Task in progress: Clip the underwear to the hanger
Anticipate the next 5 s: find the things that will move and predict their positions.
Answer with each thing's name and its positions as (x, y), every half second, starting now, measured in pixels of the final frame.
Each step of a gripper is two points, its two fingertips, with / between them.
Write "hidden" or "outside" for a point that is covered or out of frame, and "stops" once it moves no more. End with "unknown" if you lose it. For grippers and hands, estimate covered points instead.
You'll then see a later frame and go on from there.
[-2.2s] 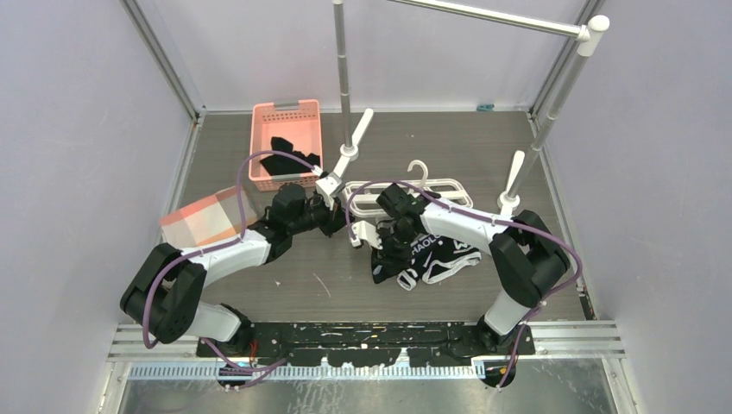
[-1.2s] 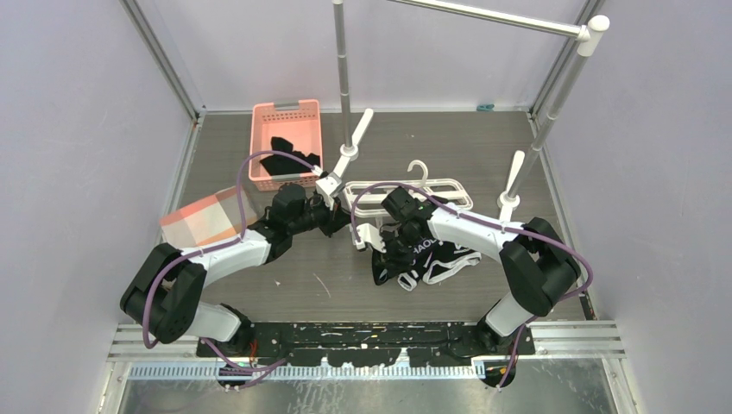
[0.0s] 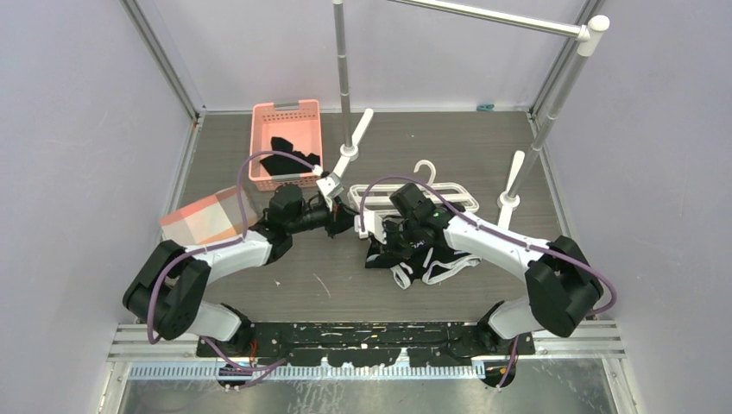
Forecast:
robot's right gripper: (381, 256)/(381, 256) (381, 250)/(381, 250) (383, 247)/(383, 246) (385, 260)/(385, 249) (382, 262)/(381, 248) (381, 263)/(378, 244) (383, 264)/(380, 245) (382, 256)/(382, 251) (377, 249)/(377, 244) (383, 260)/(382, 238) (388, 246)/(389, 222)

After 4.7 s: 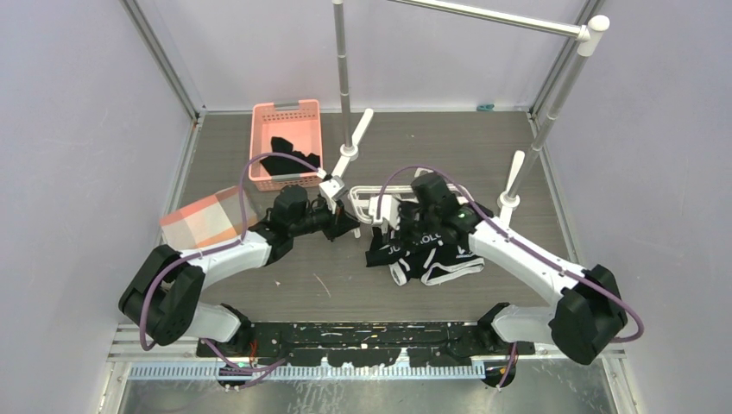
white clip hanger: (414, 201) (411, 200) (406, 200) (402, 200) (401, 202) (401, 202) (401, 202) (402, 201) (403, 194) (401, 189) (398, 186)
robot's left gripper: (357, 221)/(358, 222) (355, 220)/(356, 221) (350, 216)/(351, 217) (342, 217)/(343, 218) (340, 220)/(341, 221) (340, 220)/(341, 221) (340, 220)/(341, 221) (334, 211)/(347, 224) (330, 218)/(344, 233) (341, 219)/(355, 234) (365, 205)/(377, 224)
robot's right gripper: (389, 243)/(391, 221) (388, 251)/(389, 230) (390, 244)/(392, 224) (387, 228)/(392, 206) (371, 223)/(369, 202) (362, 230)/(358, 213) (359, 226)/(357, 218) (360, 222)/(358, 215) (364, 208)/(363, 200) (366, 202)/(366, 194) (367, 198)/(367, 190)

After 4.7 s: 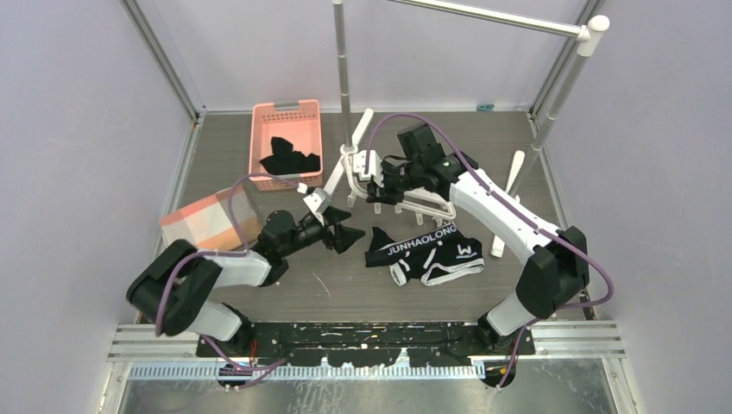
robot's left gripper: (351, 214)/(364, 230) (367, 202)/(379, 223) (365, 210)/(374, 231) (379, 215)/(387, 241) (376, 207)/(387, 231) (375, 199)/(388, 223) (373, 204)/(386, 227) (372, 203)/(386, 225) (373, 205)/(386, 225) (375, 205)/(387, 222) (376, 202)/(388, 218)

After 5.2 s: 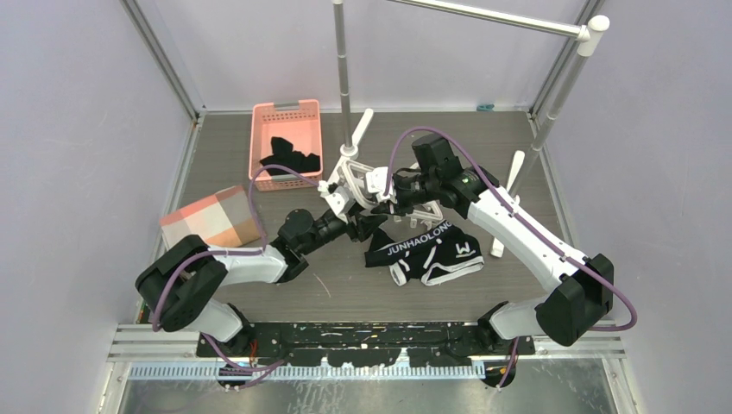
white clip hanger: (393, 191) (393, 191) (398, 195) (408, 203) stops
robot's left gripper: (377, 202)/(387, 215) (383, 208)/(385, 210) (383, 209)/(384, 211) (374, 216)/(375, 218) (368, 218)/(368, 220) stops
robot's right gripper: (371, 212)/(369, 203) (371, 210)/(369, 201) (370, 211)/(369, 196) (380, 221)/(379, 199) (392, 245)/(393, 225) (393, 263)/(391, 245) (388, 253)/(386, 238) (389, 254)/(386, 240) (390, 254)/(388, 245) (391, 262)/(389, 255) (397, 283)/(394, 277)

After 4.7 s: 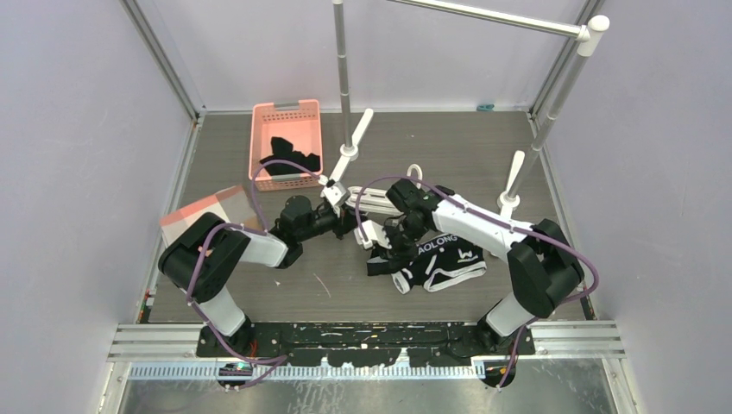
black underwear with white trim: (428, 262) (428, 262) (428, 262) (428, 262) (430, 263) (431, 266) (427, 271) (424, 279) (424, 278) (425, 274) (426, 271)
robot's right gripper: (391, 267)/(388, 260) (397, 288)/(394, 282) (388, 277)/(381, 256) (387, 264)/(382, 245) (388, 263)/(387, 257) (389, 254)/(389, 254) (383, 265)/(382, 263) (389, 306)/(384, 296) (390, 307)/(390, 306) (383, 257)/(383, 257) (373, 289)/(371, 281)

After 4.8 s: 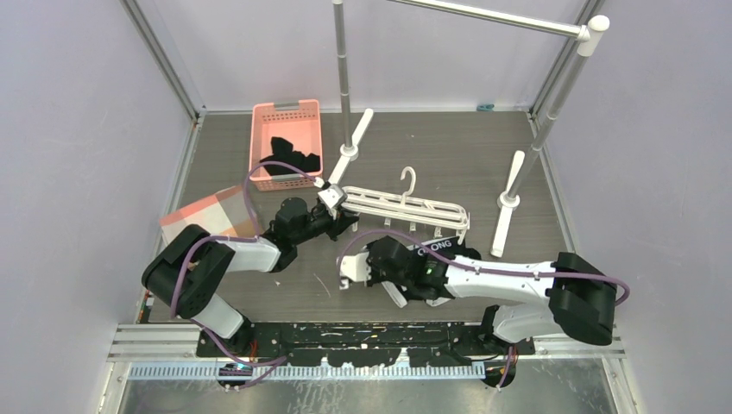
white clip hanger: (405, 206) (405, 206) (405, 206) (405, 206) (405, 206) (405, 206) (405, 206) (404, 210) (404, 213) (406, 217) (408, 221)
robot's left gripper: (356, 214)/(357, 215) (355, 213)/(356, 214) (354, 212)/(355, 214) (354, 212)/(355, 214) (354, 213)/(355, 214) (353, 213)/(354, 214) (353, 214)/(355, 215) (357, 221)/(358, 222) (359, 223)/(360, 224) (361, 225)/(362, 227) (363, 229)/(363, 230)
robot's right gripper: (374, 257)/(374, 254) (382, 318)/(376, 305) (374, 281)/(365, 254) (371, 282)/(361, 259) (374, 280)/(367, 260) (374, 276)/(371, 265) (372, 268)/(372, 268) (368, 261)/(368, 261) (375, 259)/(375, 259) (370, 254)/(370, 253) (369, 252)/(369, 251)

